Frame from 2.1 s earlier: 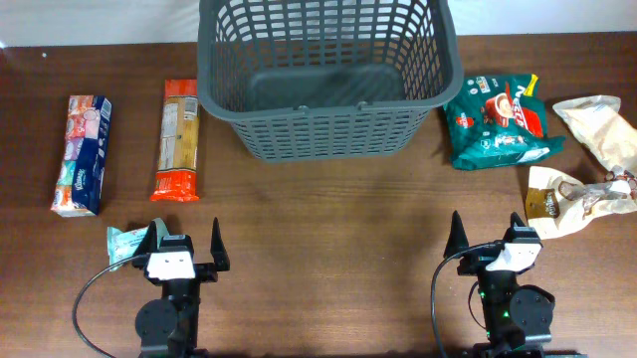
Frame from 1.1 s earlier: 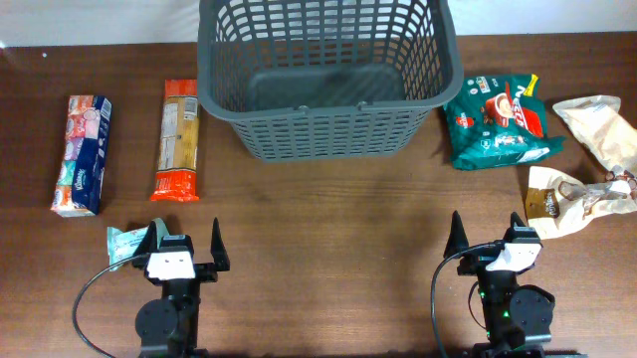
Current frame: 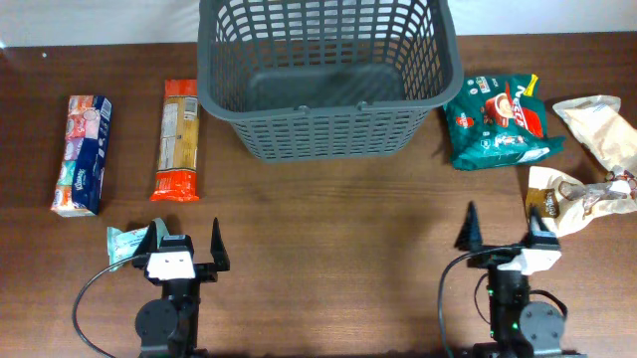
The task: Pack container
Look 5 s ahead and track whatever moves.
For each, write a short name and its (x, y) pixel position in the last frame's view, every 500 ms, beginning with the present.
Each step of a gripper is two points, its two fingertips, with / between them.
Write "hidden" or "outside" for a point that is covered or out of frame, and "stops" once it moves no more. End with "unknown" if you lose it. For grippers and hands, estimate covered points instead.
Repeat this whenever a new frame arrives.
robot's right gripper: (476, 201)/(532, 206) (579, 95)/outside (563, 76)/outside (521, 97)/(599, 77) (574, 60)/outside (525, 82)/(570, 87) (489, 110)/(527, 108) (474, 120)/(513, 113) (476, 124)/(515, 118) (475, 130)/(514, 124) (473, 134)/(512, 129)

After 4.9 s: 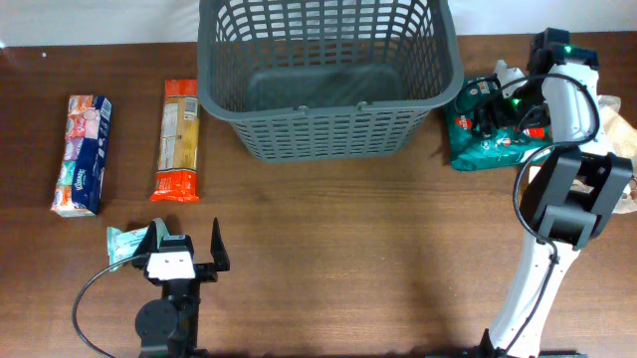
green coffee bag: (499, 122) (503, 120) (504, 112) (550, 35) (490, 8) (403, 14) (387, 37) (384, 48) (384, 51) (383, 55) (366, 87)
robot's right gripper: (473, 133)/(512, 128) (494, 129)/(498, 129) (497, 118)/(501, 118) (558, 28)/(563, 28) outside outside (381, 37)/(385, 36) (383, 55)/(387, 55) (382, 56)/(388, 56) (376, 66)/(397, 67) (358, 57)/(403, 56)

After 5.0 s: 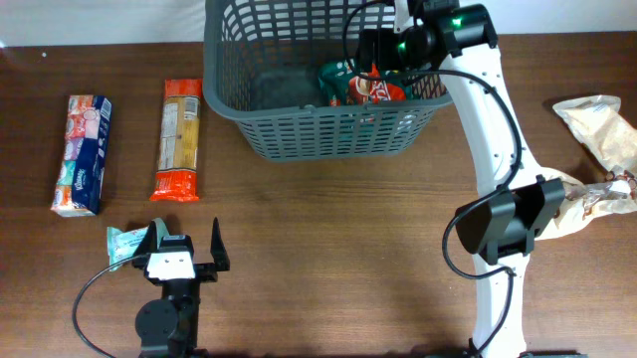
cream and brown snack pouch: (582, 201) (582, 201) (582, 201) (582, 201) (582, 201) (582, 201) (582, 201) (582, 202) (574, 200) (576, 191) (591, 136)
robot's right gripper: (358, 57)/(403, 56) outside outside outside (592, 166)/(616, 207) (598, 138)/(614, 182) (576, 172)/(588, 213) (579, 179)/(591, 220) (567, 194)/(580, 225) (573, 203)/(574, 205) (594, 123)/(596, 125)

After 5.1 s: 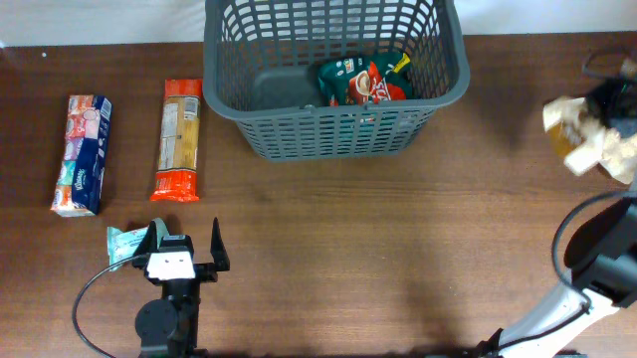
cream and brown snack pouch: (594, 124) (530, 10) (387, 24) (348, 51) (316, 73) (297, 87) stops
robot's right gripper: (598, 100)/(600, 103) outside outside (372, 36)/(382, 36) (358, 45)/(403, 42) (359, 38)/(406, 35) outside outside outside (635, 117)/outside (613, 108)/outside

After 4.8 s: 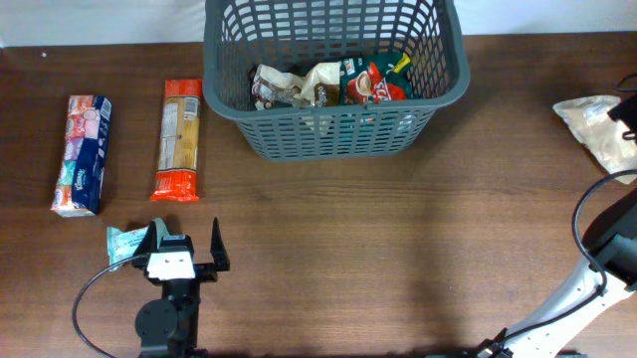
robot's right gripper: (619, 119)/outside (611, 96)/outside (597, 111)/(627, 145) (595, 120)/(625, 153) (591, 132)/(615, 156) (601, 143)/(604, 146) (578, 133)/(618, 154) (601, 102)/outside (603, 122)/outside (583, 141)/(629, 141) (591, 143)/(609, 143)

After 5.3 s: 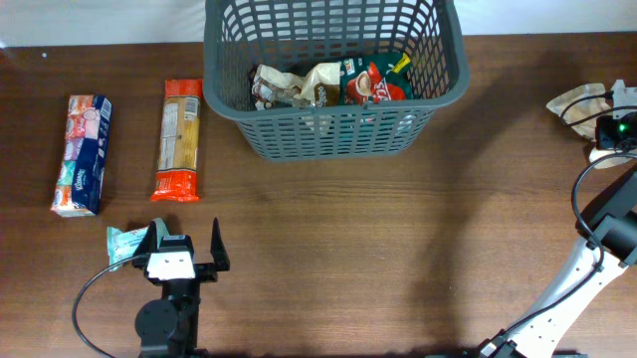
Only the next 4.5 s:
plain beige pouch: (595, 123) (590, 120) (564, 89) hidden hidden (376, 55) (370, 73) (367, 85) stops
robot's right gripper: (601, 142)/(601, 142) (596, 137)/(596, 137) (586, 38)/(586, 38) outside (412, 5)/(412, 5) (398, 53)/(398, 53) (384, 73)/(399, 67) (370, 67)/(407, 52) (376, 9)/outside outside

